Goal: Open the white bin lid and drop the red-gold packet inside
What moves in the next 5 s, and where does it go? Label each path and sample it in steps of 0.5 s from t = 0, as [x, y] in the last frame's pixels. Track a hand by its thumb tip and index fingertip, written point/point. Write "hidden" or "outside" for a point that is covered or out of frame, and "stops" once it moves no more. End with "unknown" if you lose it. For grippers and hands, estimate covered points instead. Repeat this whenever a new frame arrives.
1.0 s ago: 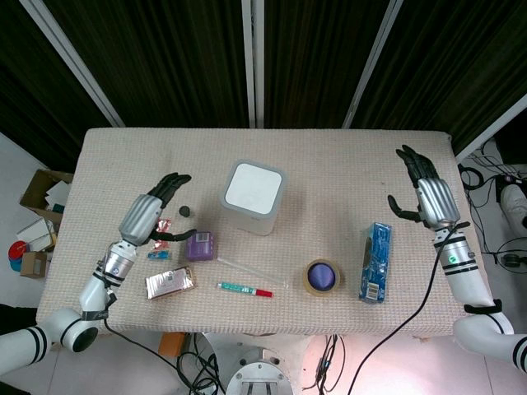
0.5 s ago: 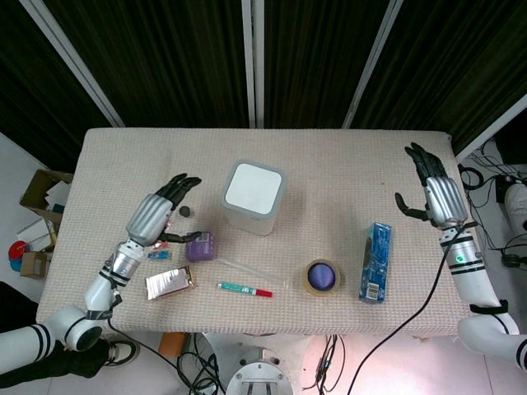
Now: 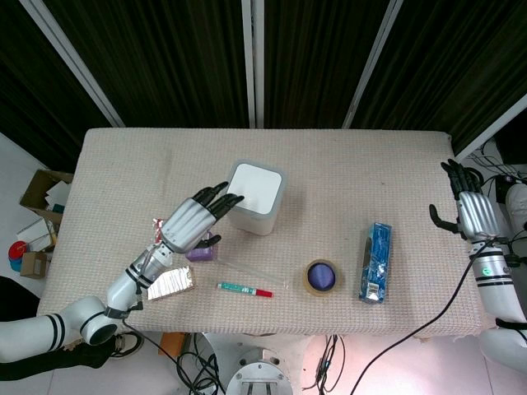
white bin lid: [254, 188] [254, 188] [254, 188] [255, 176] [261, 163] stops
red-gold foil packet: [170, 282] [170, 282] [170, 282] [170, 282] [170, 282] [170, 282] [170, 282] [168, 280] [170, 247] [190, 198] [226, 185]
left robot hand: [221, 237]/[244, 197] [233, 243]/[257, 206] [236, 240]/[259, 203] [225, 231]/[247, 190] [172, 268]/[181, 222] [184, 303]/[188, 251] [178, 304]/[180, 255] [170, 293]/[179, 261] [171, 261]/[181, 231] [188, 213]/[200, 180] [224, 199]/[238, 169]
right robot hand: [431, 205]/[442, 164] [445, 230]/[457, 191] [450, 244]/[462, 206] [453, 249]/[466, 211] [458, 259]/[470, 221] [460, 258]/[473, 221] [464, 257]/[478, 219] [466, 257]/[480, 219] [468, 255]/[481, 218] [467, 253]/[481, 216] [470, 251]/[484, 214]

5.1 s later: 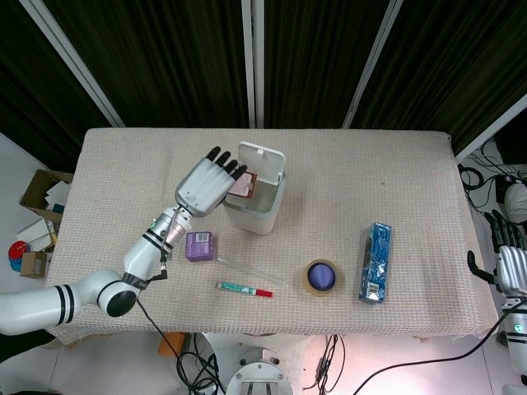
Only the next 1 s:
red-gold foil packet: [233, 182] [244, 191] [247, 199]
left robot hand: [231, 196]/[246, 167] [241, 200]/[259, 171] [237, 202]/[262, 168]

